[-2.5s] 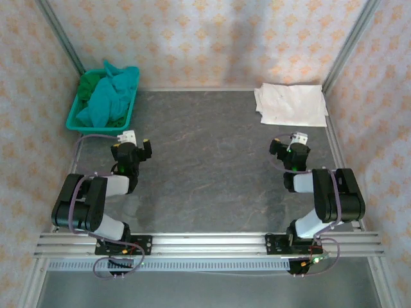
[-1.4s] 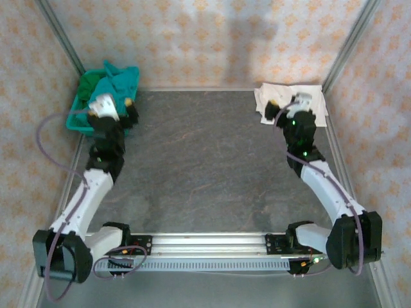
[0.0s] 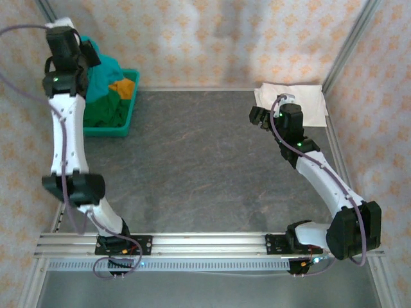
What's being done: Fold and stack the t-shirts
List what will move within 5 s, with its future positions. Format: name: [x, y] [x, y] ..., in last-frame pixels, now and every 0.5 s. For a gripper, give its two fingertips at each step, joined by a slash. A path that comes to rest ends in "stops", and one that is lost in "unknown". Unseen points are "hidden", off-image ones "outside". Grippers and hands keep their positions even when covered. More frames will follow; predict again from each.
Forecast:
teal t-shirt: [98, 73] [172, 103] [210, 144] [210, 144] [210, 144] [210, 144] [211, 144] [207, 141] [191, 142] [167, 160] [136, 177]
robot's left gripper: [82, 49]/[83, 49] [161, 73]/[171, 73] [160, 124]/[182, 125] [161, 163]/[174, 162] [160, 156]/[160, 156] [148, 154]/[160, 152] [166, 159]/[166, 159] [153, 143]/[153, 143] [118, 106]/[118, 106] [94, 104]/[94, 104] [150, 99]/[150, 99]
robot's right gripper: [256, 109]/[277, 113] [259, 103]/[279, 109] [242, 122]/[259, 126] [222, 135]/[237, 136] [231, 147]/[233, 148] [240, 135]/[240, 135] [240, 141]/[242, 141] [246, 135]/[246, 135] [278, 106]/[278, 106] [294, 105]/[294, 105] [240, 117]/[249, 116]

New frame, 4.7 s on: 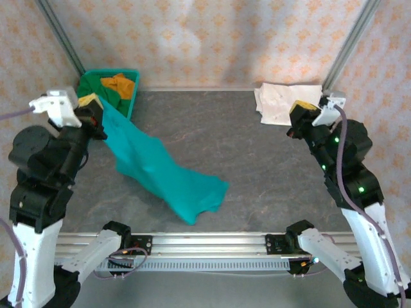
teal t-shirt: [157, 167] [146, 175] [170, 174] [182, 173] [187, 171] [192, 169] [198, 154] [202, 134] [202, 138] [204, 153] [207, 152]
robot's left gripper: [95, 95]/[95, 95] [180, 111]/[180, 111] [222, 111]/[222, 111] [200, 108]/[213, 116] [167, 122]/[184, 124] [163, 125]/[179, 125] [166, 129]/[166, 129] [137, 97]/[137, 97] [96, 97]/[96, 97] [98, 92]/[98, 92] [140, 88]/[148, 88]
robot's right gripper: [295, 102]/[295, 102] [226, 132]/[235, 130] [221, 134]/[230, 127] [227, 127]/[227, 127] [251, 131]/[251, 131] [256, 135]/[256, 135] [257, 135]/[257, 135] [273, 115]/[273, 115] [300, 117]/[300, 117] [321, 98]/[321, 98] [248, 67]/[260, 67]

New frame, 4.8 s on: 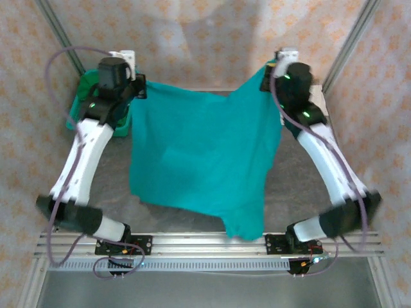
teal t-shirt: [205, 148] [211, 160] [211, 160] [209, 155] [205, 147] stops
robot's left gripper: [136, 77]/[136, 77] [132, 103]/[147, 103] [153, 134]/[156, 133] [159, 126]/[161, 126] [163, 106]/[165, 106] [154, 102]/[162, 99] [116, 155]/[131, 146] [120, 181]/[133, 171] [125, 183]/[134, 177] [130, 181]/[132, 180] [128, 177]/[128, 177]
robot's right gripper: [271, 65]/[271, 65] [248, 82]/[267, 83] [245, 117]/[245, 117] [240, 119]/[240, 119] [237, 111]/[237, 111] [236, 94]/[240, 96] [242, 150]/[251, 151] [233, 156]/[244, 155] [231, 154]/[243, 153] [232, 153]/[244, 152] [238, 158]/[251, 159]

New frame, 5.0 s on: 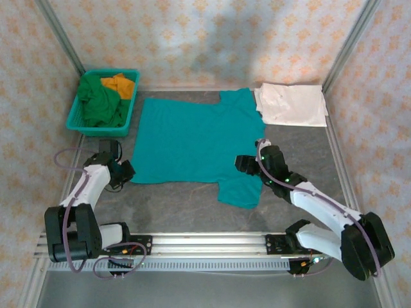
robot's right gripper: [238, 158]/[251, 159] [253, 186]/[264, 191] [252, 197]/[259, 201] [250, 199]/[258, 204] [253, 202]/[261, 207] [254, 201]/[254, 201] [260, 196]/[260, 196] [252, 199]/[258, 203] [255, 200]/[262, 205] [252, 200]/[259, 205] [256, 198]/[256, 198]

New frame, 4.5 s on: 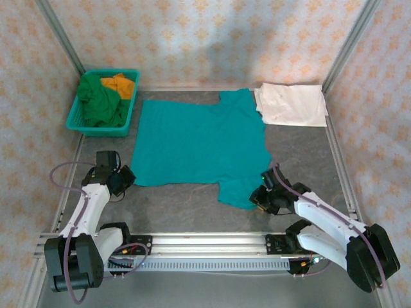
teal t-shirt: [204, 146] [204, 146] [204, 146] [204, 145] [202, 140] [201, 136] stops
robot's left gripper: [130, 180]/[130, 180] [130, 180]/[130, 180] [130, 179]/[130, 179] [130, 171]/[130, 171] [127, 161]/[127, 161] [126, 156]/[126, 156] [125, 148]/[125, 148] [130, 142]/[130, 142] [124, 138]/[136, 132] [137, 156]/[149, 152] [139, 158]/[150, 154]
robot's right gripper: [252, 200]/[259, 205] [256, 198]/[256, 198] [258, 198]/[259, 198] [257, 177]/[257, 177] [258, 156]/[258, 156] [257, 142]/[257, 142] [256, 134]/[256, 134] [258, 131]/[258, 131] [256, 121]/[259, 124] [245, 158]/[250, 162] [234, 161]/[239, 165]

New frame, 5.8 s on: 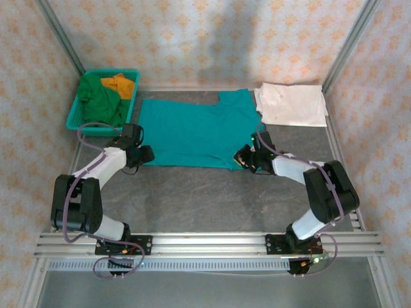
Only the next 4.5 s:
robot's left gripper: [138, 160]/[149, 156] [137, 160]/[149, 155] [137, 161]/[148, 157] [137, 162]/[149, 158] [138, 162]/[149, 158] [137, 162]/[148, 158] [136, 162]/[148, 158] [136, 160]/[149, 155] [141, 162]/[153, 158] [142, 171]/[154, 166]
robot's right gripper: [235, 158]/[236, 160] [231, 168]/[236, 174] [230, 166]/[233, 170] [230, 163]/[231, 164] [231, 157]/[231, 157] [228, 134]/[228, 134] [227, 128]/[227, 128] [241, 131]/[247, 134] [244, 157]/[247, 159] [260, 166]/[263, 169]

